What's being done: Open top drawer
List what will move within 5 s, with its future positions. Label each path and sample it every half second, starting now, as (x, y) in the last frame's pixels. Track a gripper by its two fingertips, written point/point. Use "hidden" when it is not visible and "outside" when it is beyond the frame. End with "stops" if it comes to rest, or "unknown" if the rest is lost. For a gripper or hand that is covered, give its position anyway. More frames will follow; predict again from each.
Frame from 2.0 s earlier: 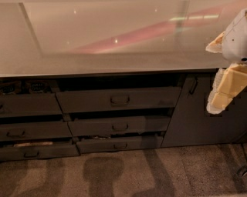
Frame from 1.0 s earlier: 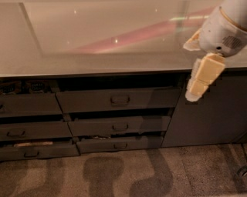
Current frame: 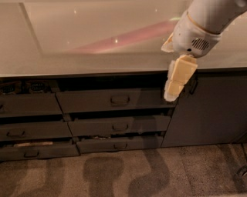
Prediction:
robot gripper: (162, 49)/(169, 100) (159, 64)/(167, 107) (159, 68)/(167, 110) (158, 67)/(168, 113) (157, 65)/(171, 117) (158, 66)/(171, 117) (161, 68)/(174, 118) (163, 77)/(176, 120) (163, 82)/(176, 122) (162, 81)/(177, 127) (155, 81)/(171, 127)

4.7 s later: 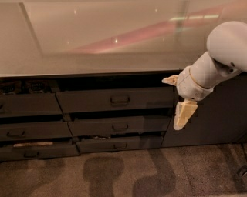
robot gripper: (162, 81)/(177, 129) (152, 80)/(168, 126) (141, 80)/(159, 123) (133, 80)/(152, 121) (130, 81)/(150, 121) (129, 83)/(149, 122) (132, 84)/(151, 125) (134, 84)/(151, 127) (135, 83)/(149, 127) (139, 85)/(152, 123) (144, 87)/(155, 120)

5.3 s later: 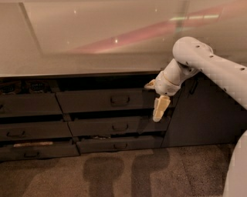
robot gripper: (145, 87)/(156, 121) (142, 87)/(154, 123) (140, 88)/(153, 126) (141, 87)/(153, 125) (145, 86)/(154, 122) (148, 84)/(156, 116) (148, 86)/(156, 118) (148, 86)/(155, 116) (148, 88)/(152, 111) (149, 92)/(151, 105) (149, 94)/(151, 102)

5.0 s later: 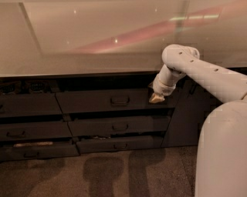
dark gray drawer: (119, 98) (119, 98) (119, 98) (119, 100) (119, 103) (119, 103) (120, 103) (120, 104) (120, 105) (120, 111) (121, 125)
green snack bag: hidden hidden hidden hidden (110, 80) (110, 81) (110, 81) (110, 81) (110, 82) (110, 88) (109, 104)
robot gripper: (149, 94)/(151, 102) (149, 94)/(151, 102) (150, 94)/(151, 102) (149, 95)/(151, 101) (149, 96)/(152, 102) (149, 96)/(152, 102) (149, 97)/(152, 103) (149, 98)/(152, 103) (150, 98)/(152, 104) (151, 101)/(153, 104) (151, 109)/(153, 112)

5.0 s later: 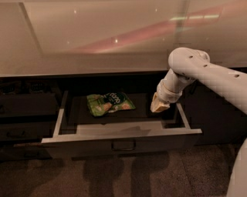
dark gray drawer: (121, 125) (121, 125) (121, 125) (121, 126) (122, 129) (122, 129) (122, 129) (122, 130) (122, 134) (123, 139) (123, 147)
green snack bag: (109, 104) (109, 104) (109, 104) (109, 105) (109, 107) (109, 108) (109, 108) (109, 109) (109, 113) (109, 118) (110, 127)
robot gripper: (151, 109)/(153, 112) (150, 111)/(152, 114) (146, 117)/(148, 119) (141, 127)/(143, 130) (139, 132)/(142, 134) (140, 134)/(143, 137) (140, 134)/(142, 137) (138, 130)/(144, 138) (137, 127)/(147, 144) (135, 124)/(150, 153) (136, 131)/(154, 165)

